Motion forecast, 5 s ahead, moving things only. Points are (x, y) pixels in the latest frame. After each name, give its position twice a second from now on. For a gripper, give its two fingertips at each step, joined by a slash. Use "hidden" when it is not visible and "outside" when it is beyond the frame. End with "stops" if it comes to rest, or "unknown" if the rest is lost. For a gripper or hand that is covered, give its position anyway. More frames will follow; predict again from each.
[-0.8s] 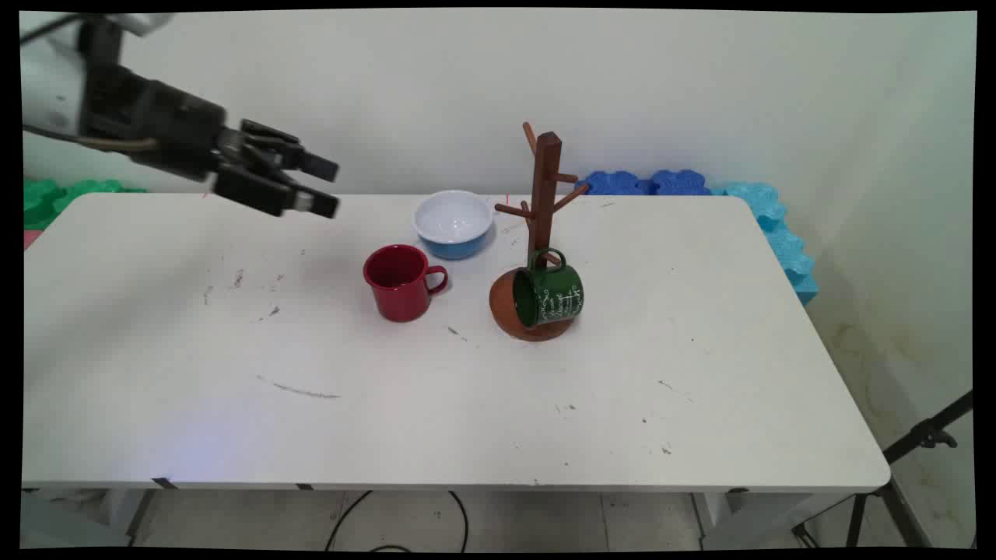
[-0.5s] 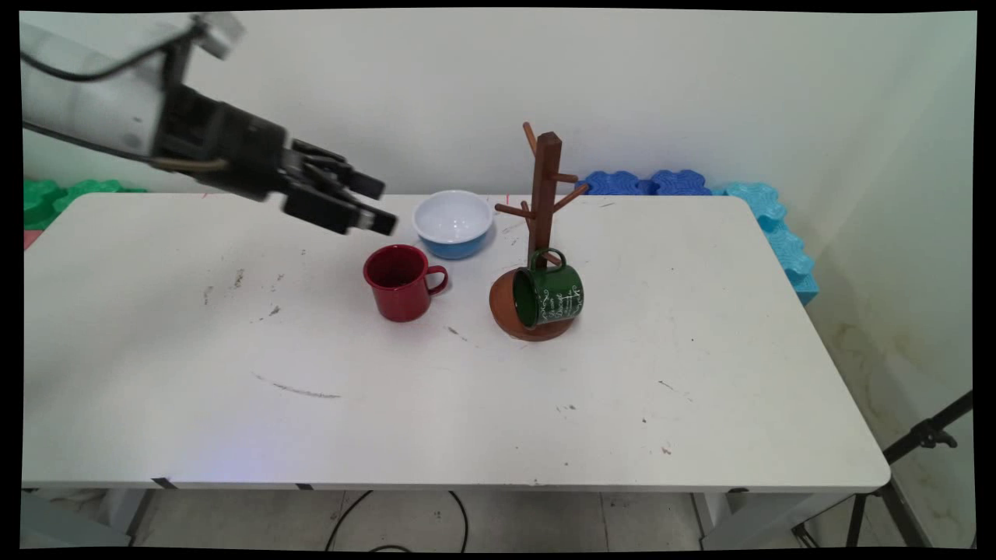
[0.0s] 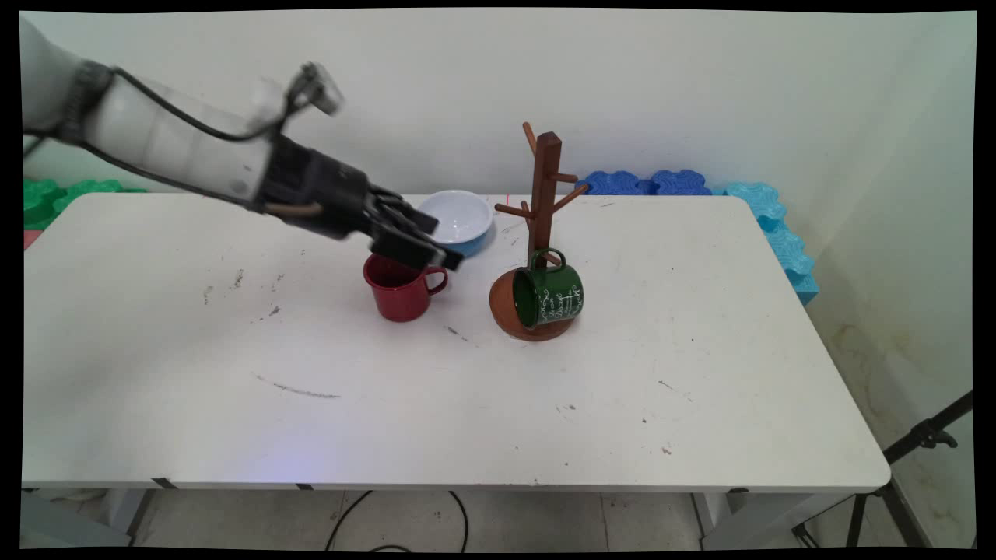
robot gripper: (461, 261)/(437, 226) (499, 293)/(469, 258) (519, 308)/(495, 275) (547, 314)/(524, 284) (560, 313)/(536, 285) (571, 314)/(545, 285) (567, 307)/(557, 295) (565, 305)/(560, 299) stops

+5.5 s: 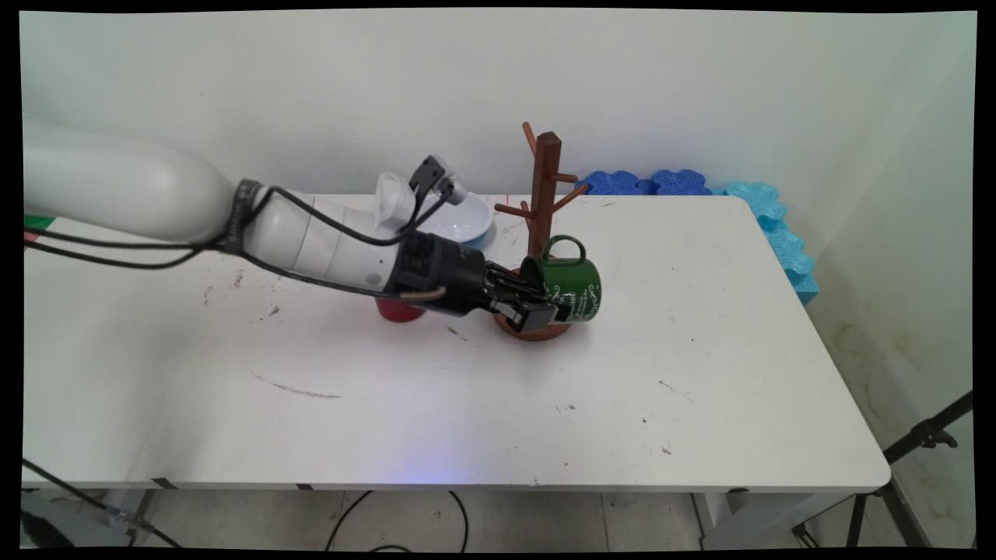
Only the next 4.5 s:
green mug: (562, 288) (533, 289) (505, 290) (471, 297) (435, 310) (409, 326) (402, 340) (408, 351) (420, 354) (427, 353)
robot gripper: (568, 308)/(563, 302) (535, 309)/(532, 303) (502, 311)/(500, 304) (463, 317)/(463, 310) (422, 331)/(425, 323) (395, 345)/(398, 337) (389, 359)/(392, 351) (398, 372)/(400, 364) (410, 373)/(411, 366) (416, 373)/(417, 366)

